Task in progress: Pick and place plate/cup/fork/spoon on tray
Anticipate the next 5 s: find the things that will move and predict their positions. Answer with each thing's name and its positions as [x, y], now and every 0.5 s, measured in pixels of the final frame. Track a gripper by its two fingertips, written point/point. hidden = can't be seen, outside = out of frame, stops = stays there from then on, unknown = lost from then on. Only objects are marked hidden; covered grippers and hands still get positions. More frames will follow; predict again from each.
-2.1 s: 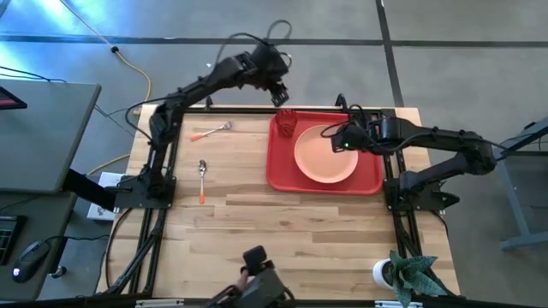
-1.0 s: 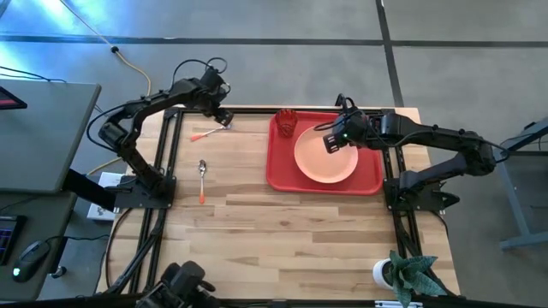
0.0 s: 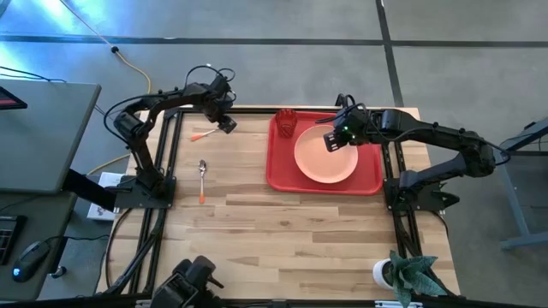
fork with orange handle: [211, 132] [210, 132] [208, 132] [215, 128] [241, 108] [267, 88] [285, 84] [301, 84] stops
robot's left gripper: [220, 121]/[226, 126] [218, 126]/[223, 132] [210, 126]/[214, 131] [213, 131]/[213, 131] [224, 105]/[225, 105] [264, 85]/[264, 86] [295, 77]/[295, 77] [308, 88]/[308, 88] stops
robot's right gripper: [334, 136]/[342, 134] [338, 139]/[345, 136] [338, 139]/[346, 137] [338, 138]/[346, 137] [339, 136]/[346, 135] [323, 114]/[330, 112] [316, 105]/[324, 100] [312, 103]/[319, 96] [308, 96]/[314, 92] stops

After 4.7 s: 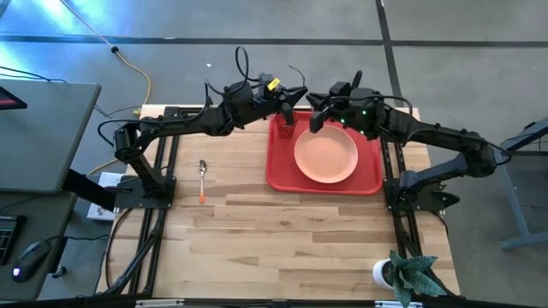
fork with orange handle: [303, 86] [303, 86] [313, 87] [358, 129] [368, 148] [362, 151] [356, 152] [354, 157] [356, 158] stops
robot's left gripper: [307, 88]/[307, 89] [307, 89]/[307, 89] [299, 84]/[301, 86] [282, 85]/[286, 89] [276, 69]/[280, 75] [265, 57]/[269, 62] [261, 54]/[265, 59] [261, 54]/[266, 59] [259, 59]/[264, 64] [230, 94]/[235, 98] [208, 147]/[213, 148]
robot's right gripper: [309, 96]/[311, 94] [306, 97]/[309, 95] [313, 102]/[313, 102] [353, 133]/[353, 133] [367, 150]/[367, 150] [359, 154]/[359, 154] [351, 155]/[351, 155] [352, 161]/[354, 161] [354, 146]/[359, 146] [336, 135]/[340, 135] [328, 117]/[332, 116]

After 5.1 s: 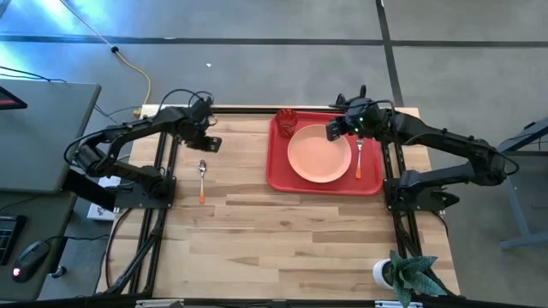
spoon with orange handle: [202, 181] [202, 182] [203, 184] [203, 186] [204, 190] [206, 189] [206, 187] [213, 169] [259, 143] [298, 135] [312, 128]
robot's left gripper: [204, 149]/[210, 150] [196, 159]/[202, 160] [200, 164]/[205, 166] [200, 166]/[204, 167] [202, 170]/[204, 171] [204, 167]/[208, 170] [201, 173]/[204, 175] [212, 165]/[212, 165] [259, 117]/[259, 117] [296, 105]/[296, 105] [309, 99]/[309, 99]
robot's right gripper: [329, 120]/[334, 119] [330, 128]/[335, 127] [330, 129]/[334, 127] [329, 130]/[334, 128] [329, 130]/[334, 128] [331, 131]/[335, 129] [331, 133]/[336, 132] [331, 133]/[335, 132] [317, 131]/[321, 129] [309, 126]/[312, 123] [313, 124]/[317, 121]

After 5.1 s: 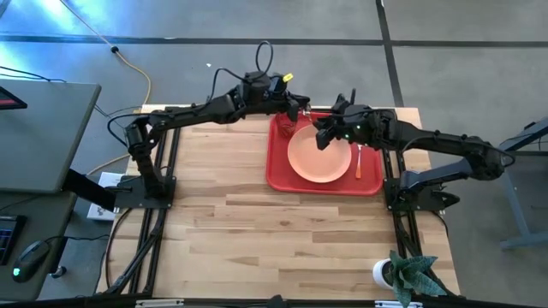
spoon with orange handle: [313, 127] [317, 129] [318, 133] [320, 134] [327, 131] [335, 131] [348, 143] [362, 154] [367, 159] stops
robot's left gripper: [309, 99]/[309, 99] [313, 101]/[313, 101] [314, 102]/[314, 102] [314, 107]/[314, 107] [313, 104]/[313, 104] [297, 93]/[300, 96] [294, 92]/[297, 94] [294, 92]/[297, 95] [292, 90]/[295, 94] [283, 73]/[285, 75] [292, 95]/[292, 95]
robot's right gripper: [313, 122]/[317, 119] [315, 119]/[318, 116] [310, 128]/[315, 124] [311, 126]/[314, 124] [313, 125]/[313, 125] [337, 127]/[338, 126] [360, 137]/[360, 137] [366, 152]/[366, 152] [363, 153]/[367, 154] [341, 119]/[348, 119] [310, 127]/[308, 121]

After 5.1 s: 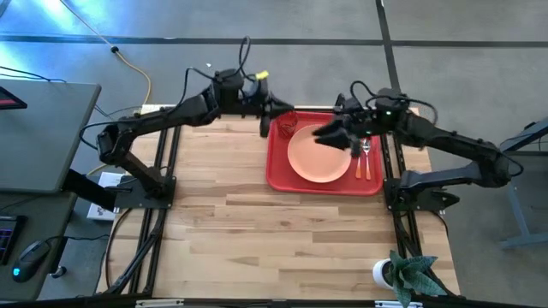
robot's left gripper: [293, 105]/[293, 105] [269, 116]/[269, 116] [261, 147]/[261, 147] [243, 138]/[243, 138] [235, 142]/[235, 142] [227, 138]/[227, 138] [225, 153]/[225, 153] [224, 155]/[224, 155] [224, 155]/[224, 155] [228, 167]/[228, 167] [220, 169]/[220, 169]
robot's right gripper: [316, 138]/[313, 132] [370, 140]/[369, 134] [357, 160]/[356, 158] [371, 150]/[371, 150] [365, 153]/[365, 153] [364, 170]/[364, 170] [358, 171]/[358, 171] [349, 179]/[349, 179] [350, 179]/[350, 179] [346, 184]/[346, 184] [352, 188]/[352, 188]

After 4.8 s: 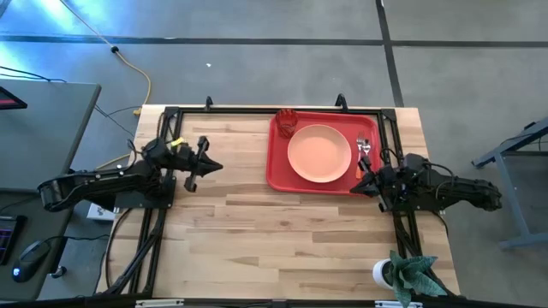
robot's left gripper: [224, 167]/[224, 167] [217, 184]/[217, 184] [203, 173]/[203, 173] [205, 173]/[205, 173] [209, 176]/[209, 176] [214, 178]/[214, 178] stops
robot's right gripper: [351, 191]/[351, 191] [355, 185]/[355, 185] [355, 185]/[355, 185] [355, 186]/[355, 186] [357, 187]/[357, 187] [352, 176]/[352, 176] stops

